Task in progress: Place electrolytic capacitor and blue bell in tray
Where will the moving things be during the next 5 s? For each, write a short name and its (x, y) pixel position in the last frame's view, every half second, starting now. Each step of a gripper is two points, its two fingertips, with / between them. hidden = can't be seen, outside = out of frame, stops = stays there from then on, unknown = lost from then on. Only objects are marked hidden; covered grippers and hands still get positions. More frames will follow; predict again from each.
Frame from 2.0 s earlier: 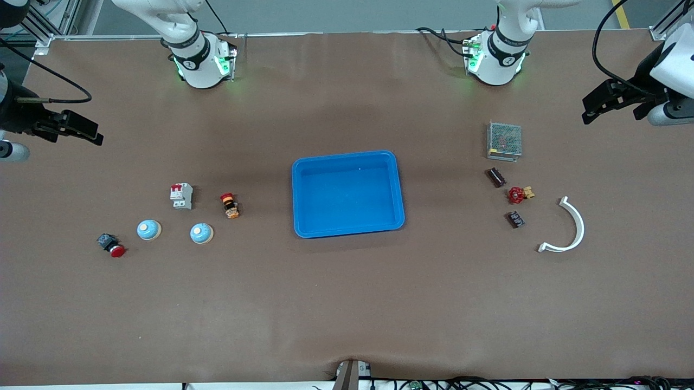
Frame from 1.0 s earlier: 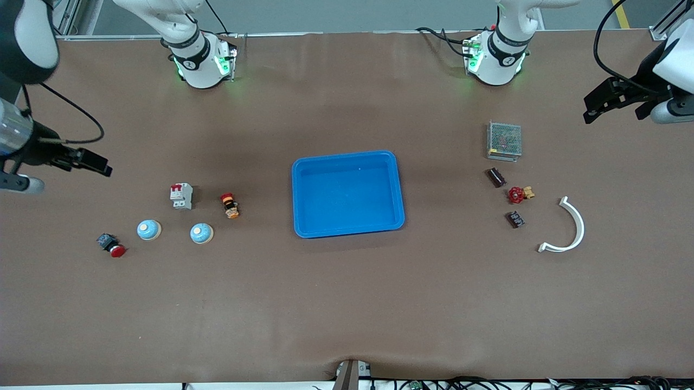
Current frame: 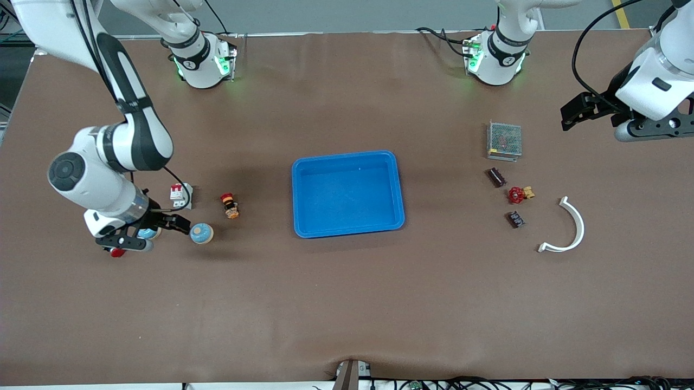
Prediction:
blue bell: (202, 233) (202, 233) (202, 233) (202, 233) (207, 231) (249, 229) (294, 218) (325, 208) stops
dark brown electrolytic capacitor: (496, 177) (496, 177) (496, 177) (496, 177) (496, 177) (496, 177) (496, 177) (499, 178) (497, 186) (479, 192) (456, 193)
robot's left gripper: (565, 127)/(610, 123) (557, 141)/(601, 138) (543, 155)/(583, 152) (520, 176)/(555, 173) (498, 187)/(523, 180) (491, 181)/(508, 173) (493, 179)/(507, 171) (496, 182)/(504, 177) (496, 192)/(504, 187) (478, 198)/(487, 192) (455, 199)/(465, 193)
robot's right gripper: (158, 228)/(187, 231) (173, 236)/(200, 240) (188, 234)/(214, 237) (186, 233)/(212, 237) (192, 232)/(209, 238) (238, 225)/(249, 241) (288, 208)/(293, 227) (320, 199)/(324, 217) (319, 199)/(323, 216) (315, 201)/(319, 219) (301, 192)/(313, 217)

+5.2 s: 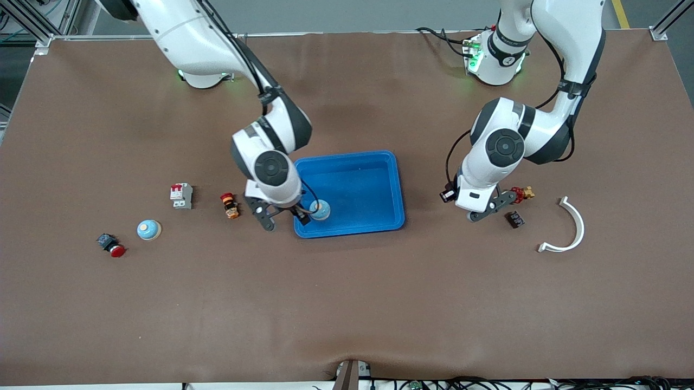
blue bell: (149, 230) hidden hidden (149, 230) (149, 230) (149, 230) (149, 230) (149, 230) (149, 230) (162, 226) (192, 218)
dark brown electrolytic capacitor: (449, 193) (441, 192) (426, 191) (408, 190) (391, 190) (375, 190) (371, 191) stops
robot's left gripper: (451, 198)/(460, 193) (443, 196)/(453, 191) (432, 196)/(442, 190) (414, 191)/(423, 185) (395, 190)/(402, 183) (377, 188)/(383, 181) (371, 189)/(377, 182) (365, 196)/(377, 182) (364, 205)/(381, 183) (397, 219)/(414, 193) (453, 232)/(471, 207)
robot's right gripper: (286, 193)/(303, 217) (222, 217)/(247, 234) (162, 238)/(191, 247) (136, 247)/(167, 247) (119, 246)/(149, 243) (127, 232)/(155, 230) (128, 229)/(157, 227) (130, 229)/(158, 228) (135, 230)/(155, 230) (144, 226)/(161, 229) (156, 213)/(169, 222)

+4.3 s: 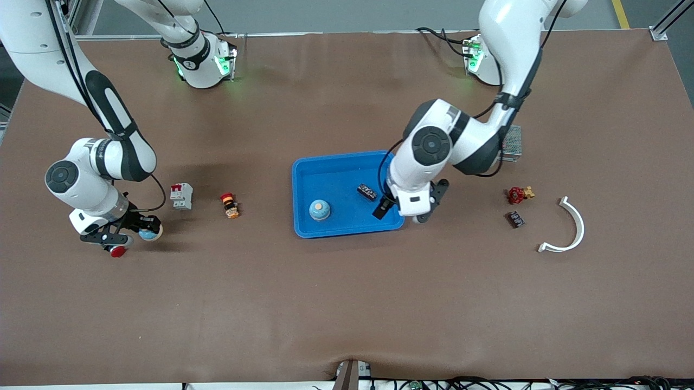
blue bell: (151, 230) (180, 222) (210, 213) (249, 200) (288, 186) (304, 186) (313, 186) (317, 184) stops
black electrolytic capacitor: (515, 219) (515, 219) (515, 219) (515, 219) (515, 219) (515, 220) (512, 223) (488, 220) (453, 213) (425, 206) (406, 195)
robot's left gripper: (379, 212)/(396, 187) (428, 227)/(445, 201) (480, 236)/(500, 213) (507, 233)/(526, 216) (510, 226)/(526, 213) (514, 226)/(524, 217) (513, 228)/(521, 222) (489, 230)/(497, 222) (453, 223)/(459, 214) (425, 211)/(430, 202) (407, 202)/(411, 192)
robot's right gripper: (138, 230)/(156, 231) (156, 218)/(170, 224) (182, 208)/(192, 223) (240, 192)/(247, 210) (285, 173)/(291, 190) (301, 179)/(306, 195) (309, 175)/(314, 191) (314, 173)/(319, 188) (315, 170)/(322, 190) (292, 173)/(306, 197) (221, 209)/(243, 231)

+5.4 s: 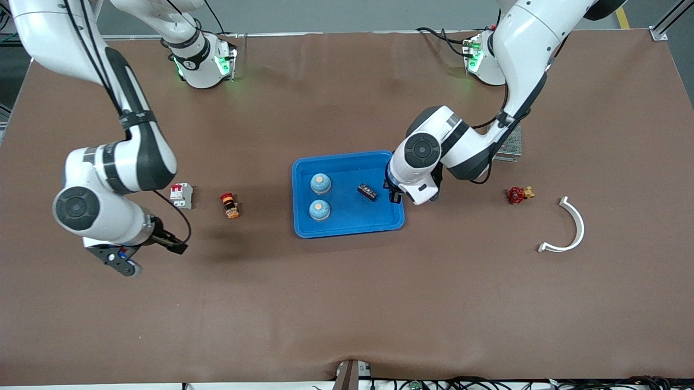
black electrolytic capacitor: (391, 185) (383, 181) (379, 177) stops
robot's left gripper: (393, 191)/(394, 181) (384, 187)/(384, 177) (377, 180)/(377, 171) (379, 185)/(379, 167) (390, 203)/(391, 174) (411, 227)/(418, 197) (446, 236)/(461, 206) (488, 230)/(514, 205) (544, 197)/(581, 179) (574, 149)/(618, 138) (590, 135)/(637, 130)
robot's right gripper: (156, 228)/(183, 245) (92, 220)/(128, 231) (33, 186)/(81, 191) outside/(48, 145) outside/(42, 132) outside/(45, 133) outside/(40, 136) outside/(37, 135) outside/(35, 136) outside/(37, 138) outside/(47, 141)

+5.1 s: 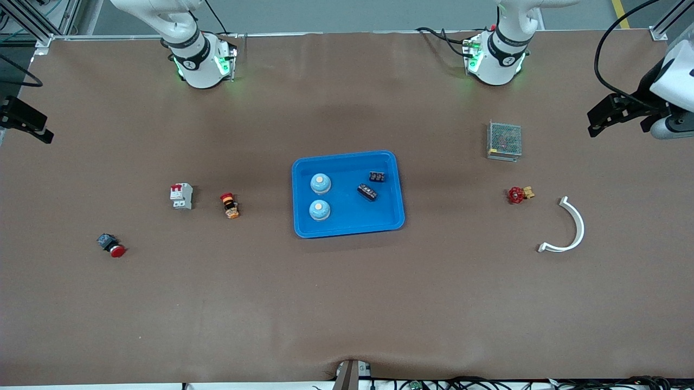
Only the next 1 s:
robot's left gripper: (592, 134)/(640, 129) (581, 128)/(628, 125) (573, 127)/(621, 125)
robot's right gripper: (2, 139)/(52, 140) (17, 138)/(63, 137) (22, 134)/(67, 132)

